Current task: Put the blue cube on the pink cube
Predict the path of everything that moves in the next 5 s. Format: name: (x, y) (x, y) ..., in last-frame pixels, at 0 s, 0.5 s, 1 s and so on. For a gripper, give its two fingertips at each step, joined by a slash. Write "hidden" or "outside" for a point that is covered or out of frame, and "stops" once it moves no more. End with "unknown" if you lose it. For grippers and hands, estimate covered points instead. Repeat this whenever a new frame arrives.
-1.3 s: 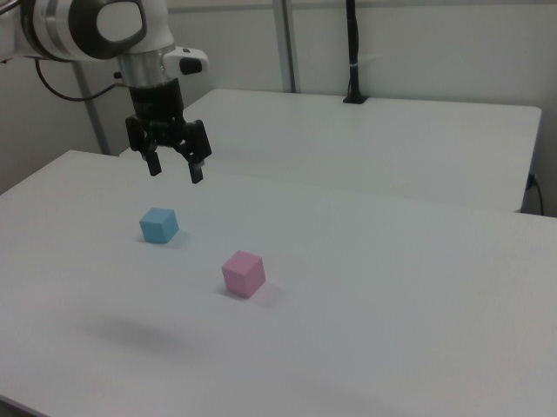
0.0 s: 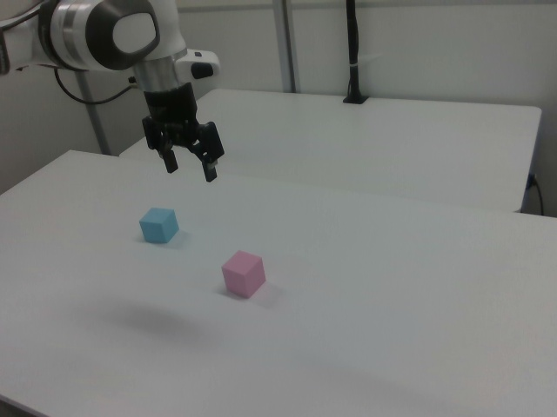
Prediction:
blue cube: (159, 225) (159, 225) (159, 225) (159, 217) (158, 205) (166, 199) (198, 209) (228, 219) (244, 242) (244, 247) (243, 250)
gripper: (210, 180)/(174, 172) (206, 181)/(170, 173) (172, 193)/(140, 186) (169, 220)/(139, 216) (168, 227)/(143, 225) (168, 182)/(149, 179) (203, 183)/(182, 179) (240, 226)/(219, 221) (257, 247)/(234, 242) (257, 253)/(235, 248) (255, 253)/(233, 249)

